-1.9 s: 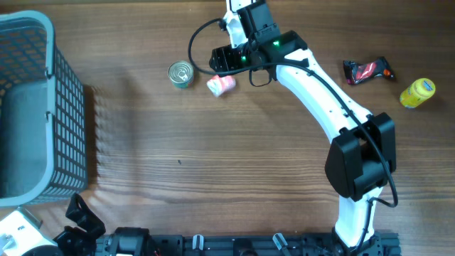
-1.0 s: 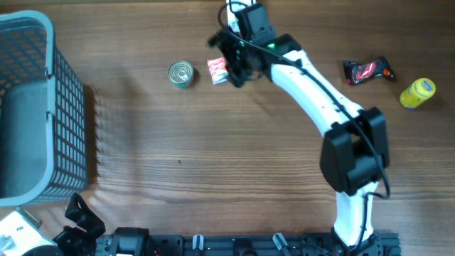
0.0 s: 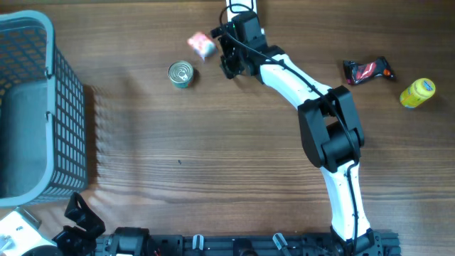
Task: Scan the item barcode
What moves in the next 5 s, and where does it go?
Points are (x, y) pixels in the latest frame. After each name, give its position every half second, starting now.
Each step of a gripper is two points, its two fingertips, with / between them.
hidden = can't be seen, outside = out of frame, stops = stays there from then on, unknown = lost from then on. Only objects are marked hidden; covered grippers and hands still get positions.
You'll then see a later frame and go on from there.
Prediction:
small red and white packet: (202, 46) (196, 38) (195, 37) (195, 37) (195, 37) (195, 37) (195, 37) (195, 37) (195, 37) (194, 35) (195, 33)
robot's left gripper: (32, 230)/(76, 196) (44, 213)/(85, 181) (116, 100)/(150, 82) (163, 50)/(195, 49) (166, 36)/(195, 43) (182, 39)/(209, 49) (185, 39)/(209, 48) (183, 41)/(201, 47) (185, 41)/(213, 51) (172, 29)/(199, 40) (178, 27)/(205, 39)
robot's right gripper: (210, 35)/(221, 63) (221, 57)/(252, 69) (272, 43)/(307, 54) (305, 41)/(339, 53) (304, 36)/(338, 49) (304, 32)/(338, 46) (303, 32)/(336, 47) (303, 33)/(336, 48) (303, 35)/(336, 50) stops

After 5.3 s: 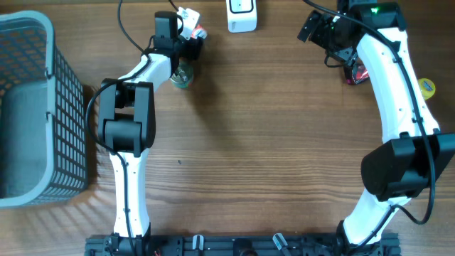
small red and white packet: (196, 33) (204, 28) (210, 26) hidden (233, 57) (233, 57) (233, 57) (233, 57) hidden hidden (259, 88)
robot's left gripper: (183, 31)/(202, 39) (187, 34)/(198, 39) (224, 54)/(234, 57) (232, 75)/(261, 86) (141, 19)/(180, 21) (112, 16)/(154, 16) (110, 17)/(152, 18) (111, 18)/(152, 18) (112, 25)/(153, 26) stops
robot's right gripper: (304, 36)/(335, 53) (304, 37)/(335, 55) (304, 40)/(336, 57) (309, 50)/(342, 67) (275, 33)/(289, 64) (231, 48)/(255, 66) (215, 28)/(241, 44) (209, 39)/(237, 39) (231, 59)/(252, 58) (237, 60)/(253, 57) (252, 99)/(270, 88)

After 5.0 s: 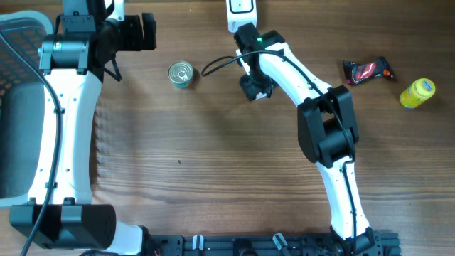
small red and white packet: (259, 88) (259, 88) (257, 86) (259, 87) hidden hidden hidden hidden (223, 4) (219, 8) (210, 15)
robot's right gripper: (252, 99)/(270, 88) (240, 92)/(270, 89) (241, 81)/(271, 86) (247, 82)/(270, 100) (250, 80)/(264, 100) (256, 72)/(270, 80) (231, 24)/(249, 21) (220, 4)/outside (219, 12)/(235, 2) (224, 11)/(241, 2) (201, 27)/(214, 14)

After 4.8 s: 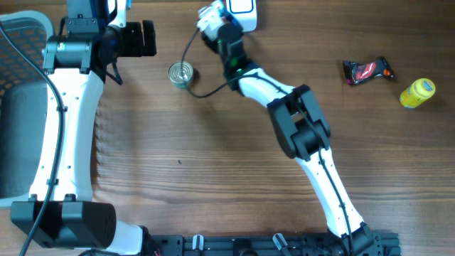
small red and white packet: (217, 11) hidden hidden (353, 105) stops
green tin can: (181, 75) (181, 75) (181, 75) (181, 75) (181, 75) (181, 75) (183, 76) (186, 78) (241, 112) (264, 126) (264, 125)
robot's left gripper: (112, 35)/(152, 35) (112, 35)/(152, 36) (130, 35)/(169, 38) (187, 55)/(221, 64) (164, 64)/(196, 66) (167, 74)/(194, 85) (171, 71)/(190, 80) (181, 81)/(201, 81) (235, 119)/(258, 110) (250, 134)/(279, 120) (227, 94)/(261, 92)
robot's right gripper: (206, 22)/(221, 10) (220, 19)/(233, 3) (307, 68)/(322, 58) (338, 73)/(371, 75) (308, 74)/(339, 77) (298, 73)/(329, 74) (298, 72)/(329, 75) (298, 71)/(329, 73) (298, 74)/(329, 76) (303, 78)/(335, 80) (315, 71)/(347, 78)

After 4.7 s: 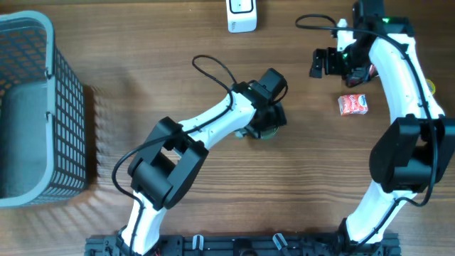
green tin can: (265, 126) (264, 125) (263, 124) (261, 124) (260, 124) (259, 124) (258, 122) (256, 118) (256, 115) stops
robot's left gripper: (248, 130)/(279, 121) (204, 60)/(243, 60) (113, 57)/(157, 47) (107, 61)/(151, 49) (108, 63)/(151, 52) stops
robot's right gripper: (311, 74)/(344, 78) (313, 84)/(343, 102) (255, 102)/(275, 131) (243, 117)/(250, 145) (249, 112)/(252, 140) (252, 118)/(254, 144) (252, 118)/(257, 145) (246, 110)/(256, 137) (233, 103)/(256, 123) (242, 107)/(259, 132) (246, 104)/(260, 131)

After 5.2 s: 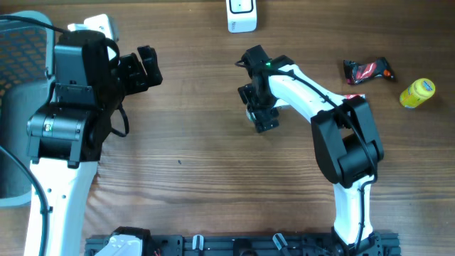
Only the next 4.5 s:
green tin can: (259, 112) (259, 110) (259, 110) (246, 105) (233, 108) (227, 106) (222, 101) (219, 91) (216, 81) (216, 67)
robot's right gripper: (247, 103)/(260, 130) (248, 94)/(260, 122) (254, 103)/(263, 124) (237, 92)/(251, 111) (220, 102)/(234, 122) (216, 100)/(226, 123) (213, 92)/(221, 115) (210, 81)/(217, 103) (210, 77)/(216, 99) (206, 65)/(212, 75)

